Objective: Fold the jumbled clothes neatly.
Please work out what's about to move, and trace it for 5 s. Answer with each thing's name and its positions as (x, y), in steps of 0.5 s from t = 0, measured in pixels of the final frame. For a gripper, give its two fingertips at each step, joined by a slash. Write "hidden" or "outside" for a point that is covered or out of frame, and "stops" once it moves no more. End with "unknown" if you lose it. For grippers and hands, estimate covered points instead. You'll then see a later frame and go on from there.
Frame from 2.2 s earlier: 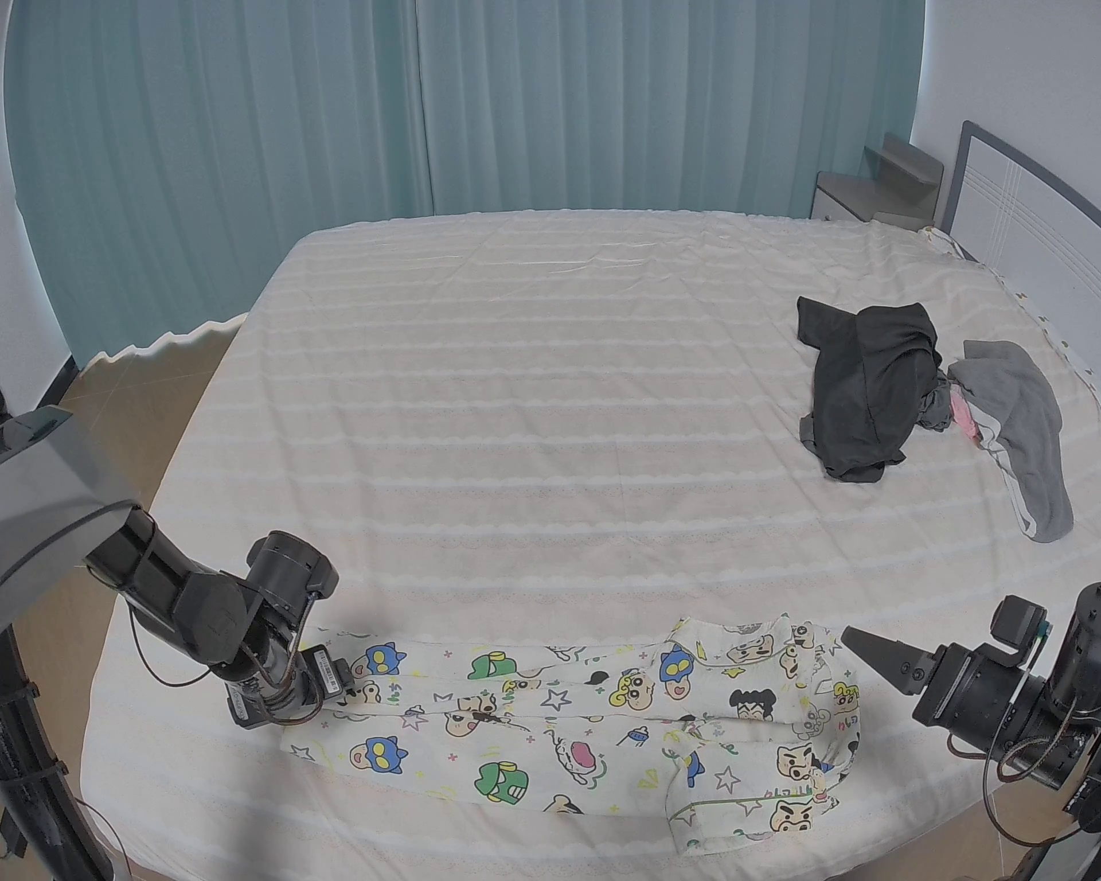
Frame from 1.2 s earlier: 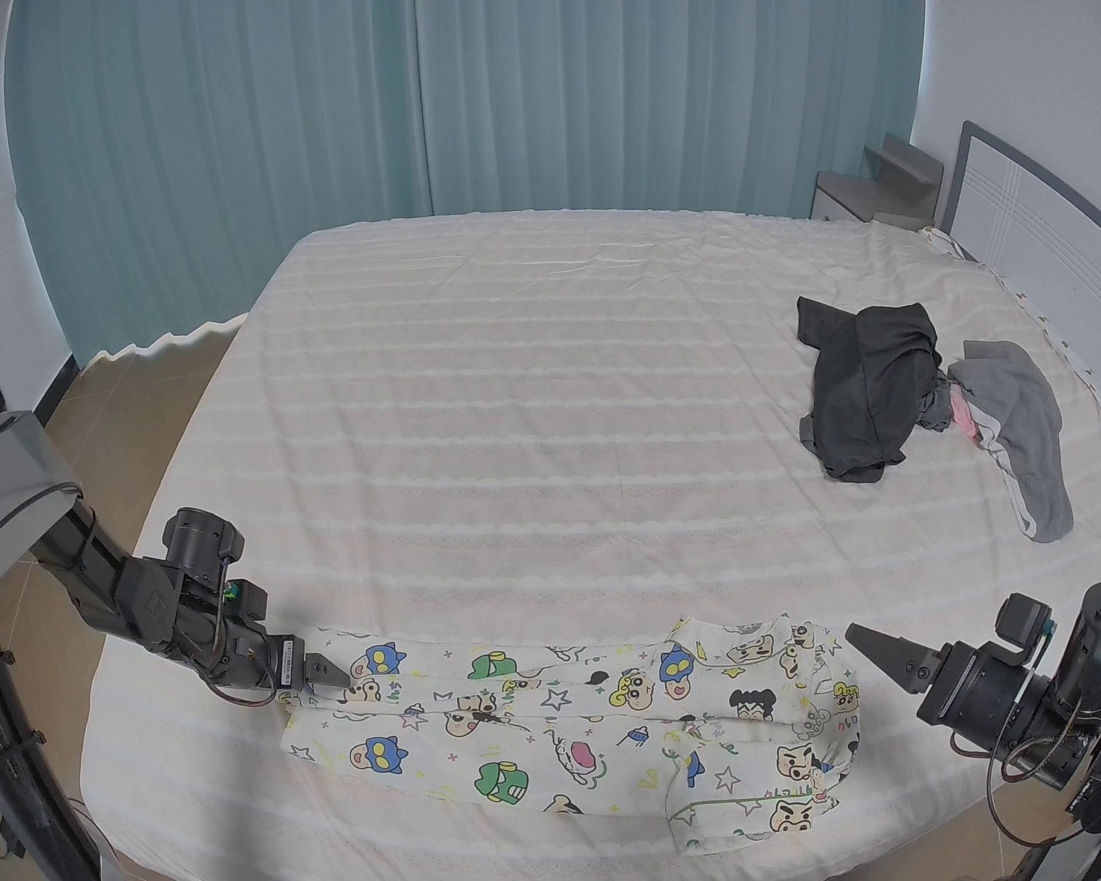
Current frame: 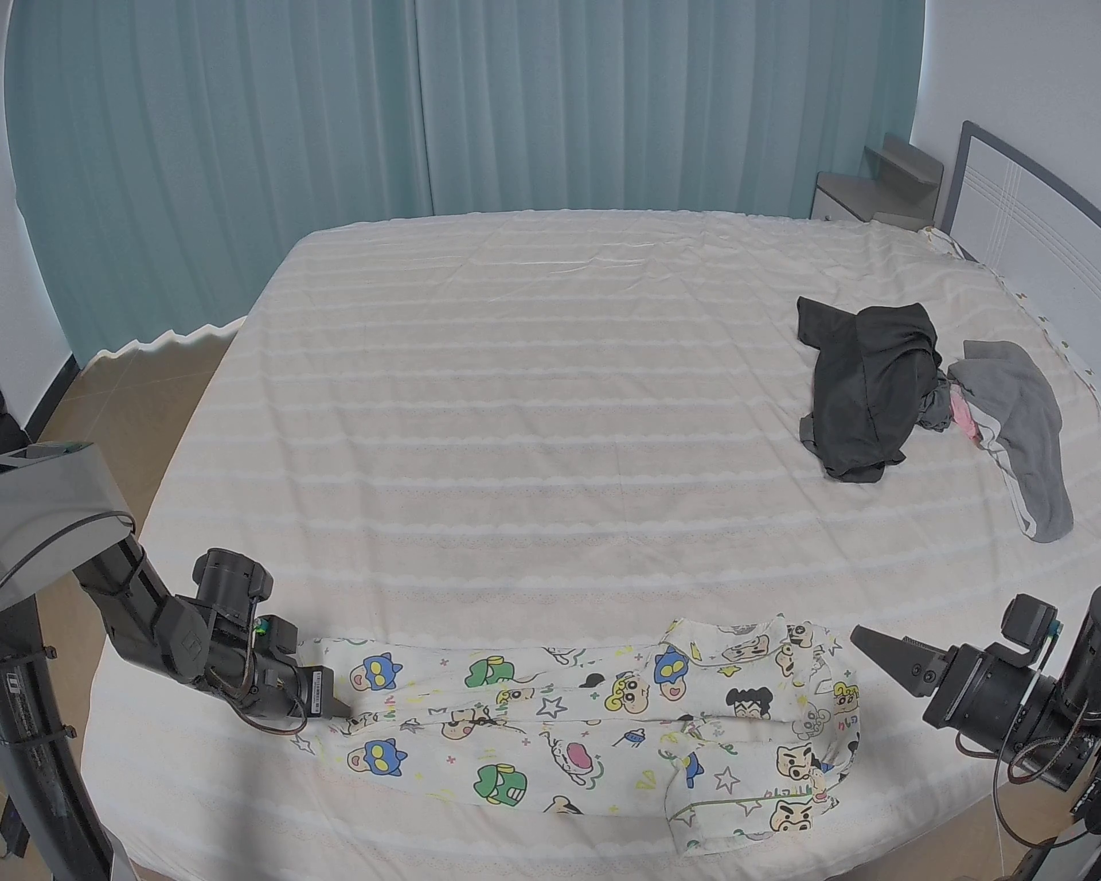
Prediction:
white cartoon-print garment: (590, 731) (581, 730) (520, 721) (458, 712) (396, 704) (405, 704) (414, 704) (423, 704) (439, 708) (452, 716) (452, 716)
left gripper: (354, 714)/(351, 719) (323, 699)/(320, 704) (253, 668)/(249, 673) (182, 637)/(179, 642) (112, 606)/(108, 611) (189, 605)/(186, 611) (267, 605)/(263, 612) (344, 604)/(341, 613) (460, 637)/(451, 646) (544, 661)/(521, 673) (494, 638)/(482, 645)

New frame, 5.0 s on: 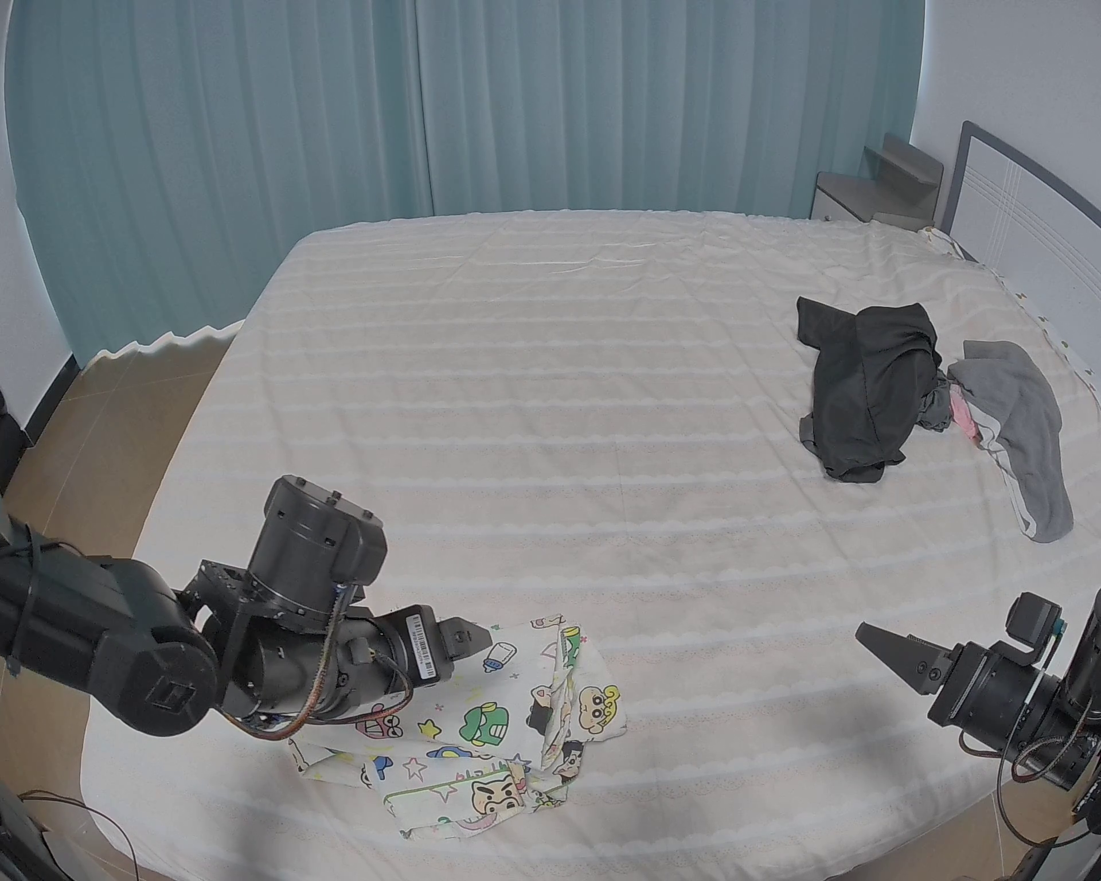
white cartoon-print garment: (452, 716) (475, 716) (552, 719) (569, 735) (568, 708) (566, 699) stops
left gripper: (494, 638)/(482, 645) (415, 614)/(409, 621) (389, 635)/(384, 642) (377, 657)/(373, 664) (368, 682)/(365, 687) (364, 688)/(360, 695) stops
right gripper: (858, 628)/(857, 637) (855, 632)/(853, 640) (812, 683)/(810, 692) (661, 743)/(662, 752) (610, 766)/(616, 773) (609, 749)/(624, 764) (607, 736)/(626, 755) (601, 732)/(623, 752) (610, 733)/(627, 747) (642, 731)/(646, 740) (658, 752)/(660, 759)

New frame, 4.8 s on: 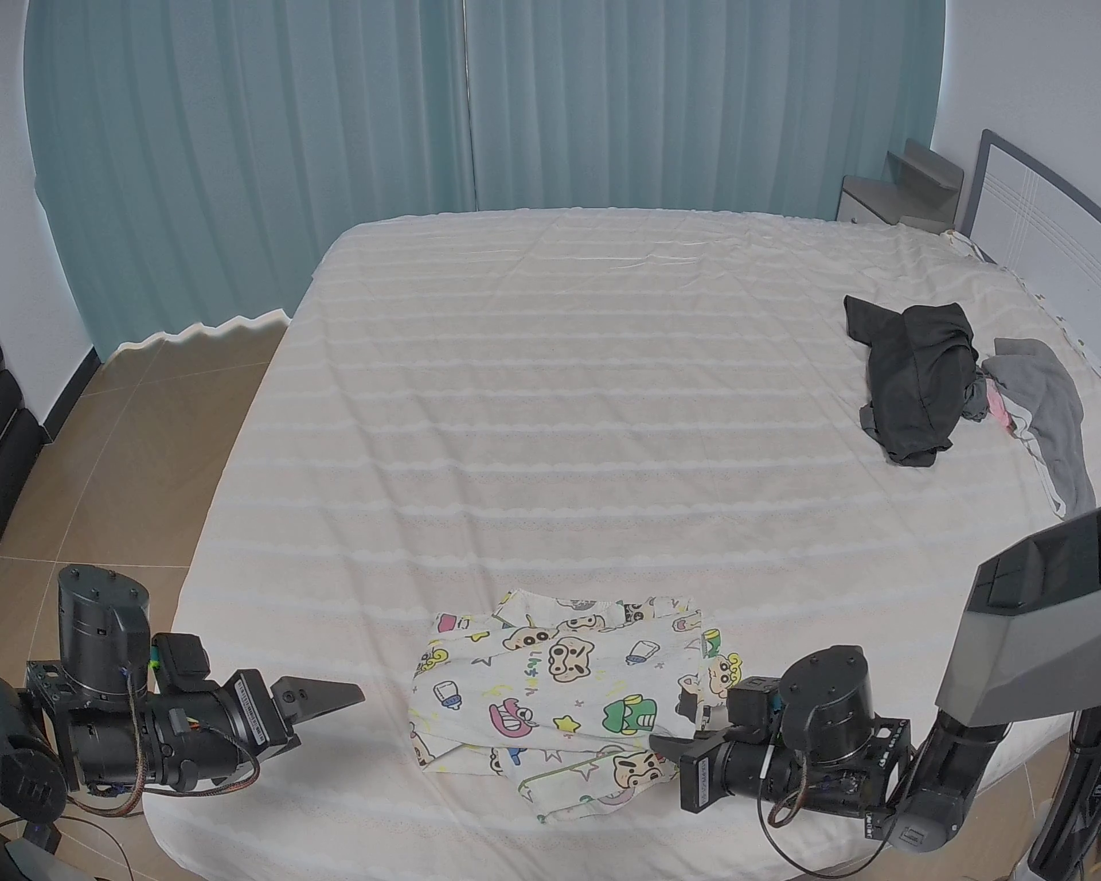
right gripper: (649, 740)/(652, 747) (671, 769)/(673, 776) (662, 785)/(680, 793) (667, 707)/(673, 716) (649, 681)/(660, 692) (646, 657)/(657, 668) (663, 637)/(668, 644) (682, 615)/(686, 622) (699, 598)/(701, 605) (703, 601)/(709, 610) (679, 625)/(695, 638)

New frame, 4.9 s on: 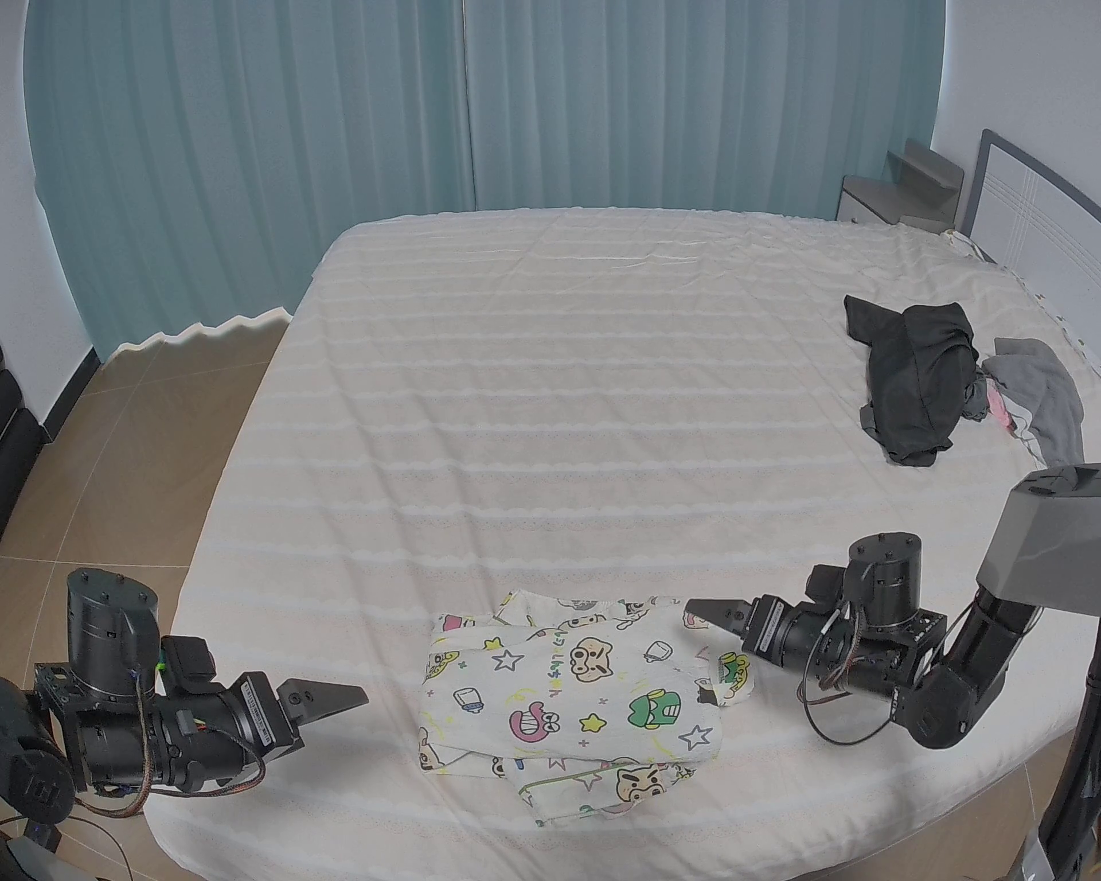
right gripper: (685, 604)/(704, 618) (654, 711)/(659, 718) (657, 728)/(674, 736) (705, 745)/(709, 752) (701, 744)/(708, 751) (697, 744)/(706, 751) (694, 722)/(704, 729) (676, 650)/(684, 657) (662, 627)/(677, 639) (671, 613)/(686, 627) (687, 594)/(698, 606)

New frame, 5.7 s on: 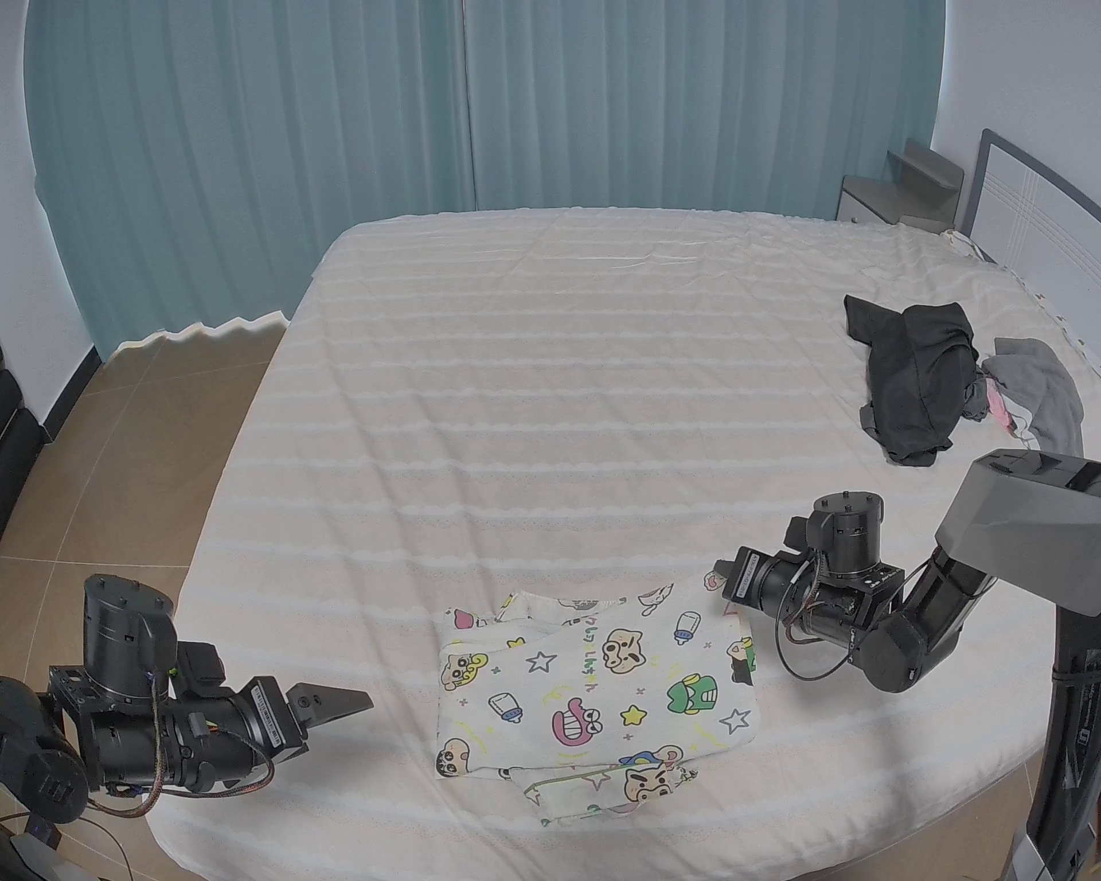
white cartoon-print garment: (595, 693) (595, 695) (594, 696) (593, 697) (593, 699) (592, 700) (588, 699) (588, 700) (589, 702) (587, 704) (569, 711)
left gripper: (373, 700)/(370, 707) (408, 682)/(404, 689) (442, 663)/(439, 670) (473, 651)/(468, 659) (489, 666)/(476, 679) (506, 680)/(485, 699) (497, 671)/(489, 681) (494, 669)/(490, 676) (493, 670)/(489, 677) (487, 668)/(483, 674) (463, 677)/(459, 684)
right gripper: (710, 568)/(714, 576) (706, 599)/(710, 607) (701, 629)/(705, 637) (691, 657)/(698, 665) (662, 675)/(677, 688) (633, 693)/(655, 711) (649, 688)/(655, 698) (655, 685)/(657, 692) (657, 683)/(658, 690) (654, 683)/(655, 690) (636, 688)/(637, 695)

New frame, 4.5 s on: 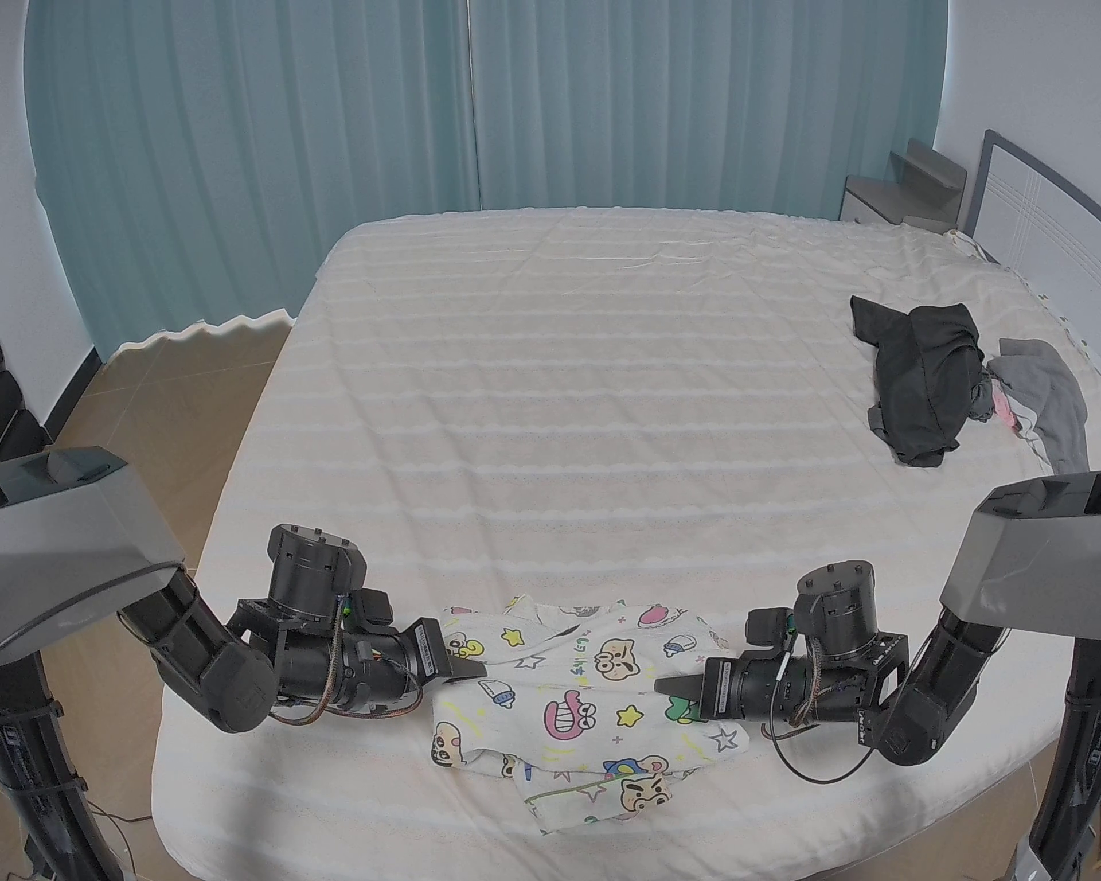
white cartoon-print garment: (587, 704) (569, 711) (558, 719) (554, 726) stops
left gripper: (487, 668)/(483, 674) (463, 677)/(459, 684) (449, 687)/(446, 694) (444, 695)/(440, 702) (445, 702)/(441, 709) (454, 697)/(441, 715) (458, 669)/(441, 691) (450, 629)/(443, 639) (466, 632)/(460, 638) (486, 644)/(481, 651) (499, 652)/(494, 659)
right gripper: (654, 683)/(655, 690) (636, 688)/(637, 695) (624, 695)/(626, 702) (621, 701)/(622, 708) (620, 705)/(622, 712) (617, 708)/(628, 720) (630, 695)/(647, 709) (667, 662)/(676, 672) (697, 659)/(703, 667) (726, 663)/(729, 671) (743, 666)/(745, 673)

